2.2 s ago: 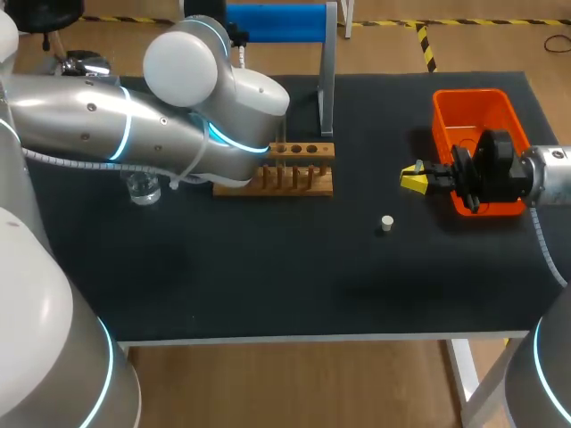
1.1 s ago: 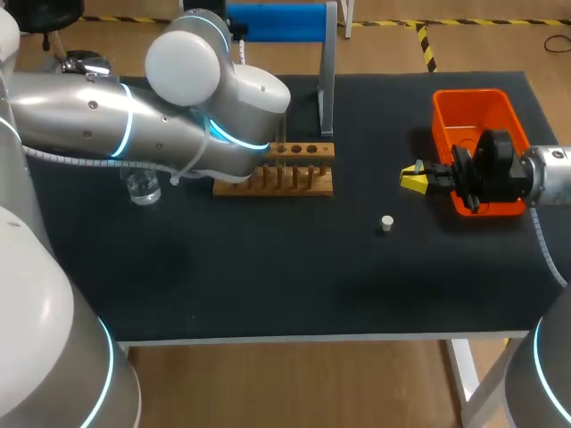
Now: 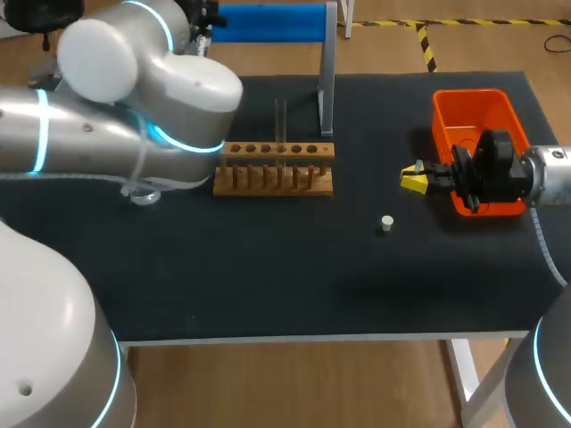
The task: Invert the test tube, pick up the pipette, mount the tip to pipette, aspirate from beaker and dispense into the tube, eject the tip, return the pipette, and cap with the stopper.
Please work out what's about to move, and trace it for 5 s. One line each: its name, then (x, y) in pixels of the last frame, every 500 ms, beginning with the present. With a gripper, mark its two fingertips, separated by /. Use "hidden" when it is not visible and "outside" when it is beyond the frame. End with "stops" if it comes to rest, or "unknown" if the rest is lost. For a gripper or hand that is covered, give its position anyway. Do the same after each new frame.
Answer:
white and blue pipette: (204, 37) (204, 32) (204, 30) (216, 30) (244, 33) (272, 37) (300, 40) (314, 42) (318, 41) stops
robot's left gripper: outside/(212, 0) outside (196, 0)/(207, 6) outside outside/(253, 8) (282, 2)/(285, 12) (317, 6)/(319, 16) (336, 10)/(338, 19) stops

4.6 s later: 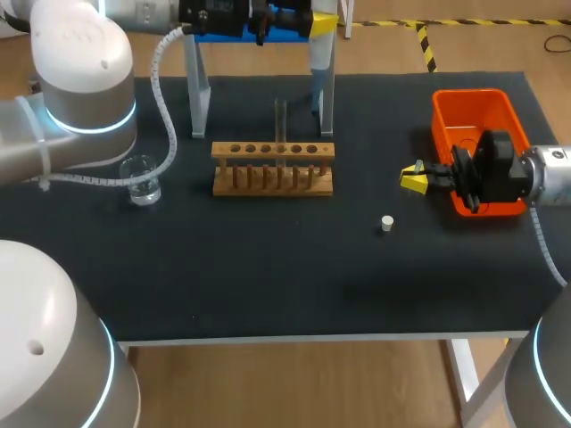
translucent blue pipette tip: (416, 176) (416, 176) (416, 176) (416, 176) (414, 175) (397, 169) (362, 158) (336, 150) (322, 145) (317, 142) (315, 139)
robot's right gripper: (399, 179)/(398, 177) (399, 179)/(398, 177) (399, 179)/(398, 177) (399, 179)/(398, 177) (399, 179)/(398, 177) (381, 173)/(381, 171) (345, 163)/(344, 160) (317, 154)/(317, 152) (304, 148)/(304, 145) (300, 146)/(300, 144) (299, 143)/(298, 140)

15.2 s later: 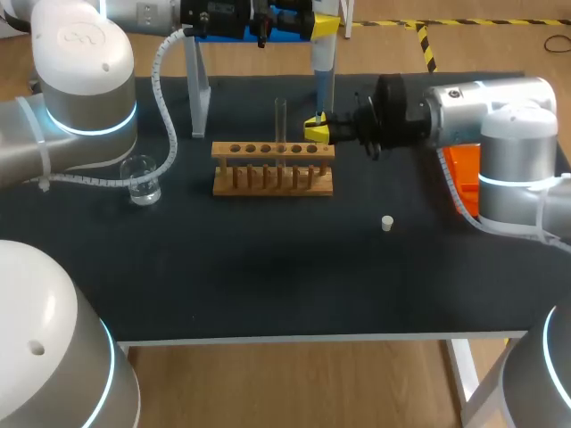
white and blue pipette: (325, 43) (324, 44) (324, 40) (324, 39) (323, 42) (322, 44) (322, 44) (311, 44) (256, 48) (178, 56) (126, 60)
translucent blue pipette tip: (319, 128) (316, 129) (316, 124) (315, 121) (314, 124) (313, 126) (313, 126) (302, 126) (253, 129) (184, 134) (141, 137)
robot's left gripper: (337, 11)/(339, 21) (337, 12)/(339, 22) (337, 10)/(339, 20) (338, 3)/(340, 13) (337, 12)/(339, 22) (337, 12)/(339, 22) (337, 12)/(339, 22) (335, 11)/(338, 21) (261, 20)/(265, 29) (175, 34)/(180, 43) (125, 36)/(130, 45)
robot's right gripper: (301, 132)/(301, 129) (299, 134)/(299, 131) (299, 130)/(299, 127) (298, 118)/(297, 116) (309, 148)/(303, 124) (352, 193)/(342, 156) (360, 198)/(350, 160) stops

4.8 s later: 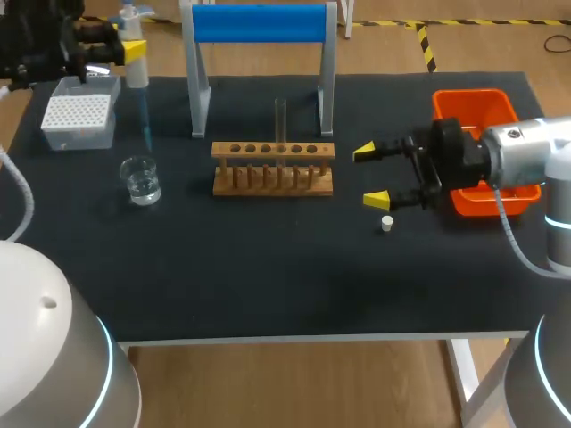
white and blue pipette: (135, 59) (117, 61) stops
translucent blue pipette tip: (147, 136) (133, 138) stops
robot's left gripper: (139, 34)/(144, 43) (123, 39)/(128, 48) (117, 39)/(123, 48) stops
robot's right gripper: (360, 198)/(350, 160) (360, 198)/(350, 160) (360, 198)/(350, 160) (360, 198)/(350, 160) (360, 199)/(350, 160) (314, 199)/(309, 161) (263, 200)/(266, 162) (231, 205)/(240, 167) (207, 205)/(220, 170) (189, 207)/(203, 173) (178, 210)/(192, 176)

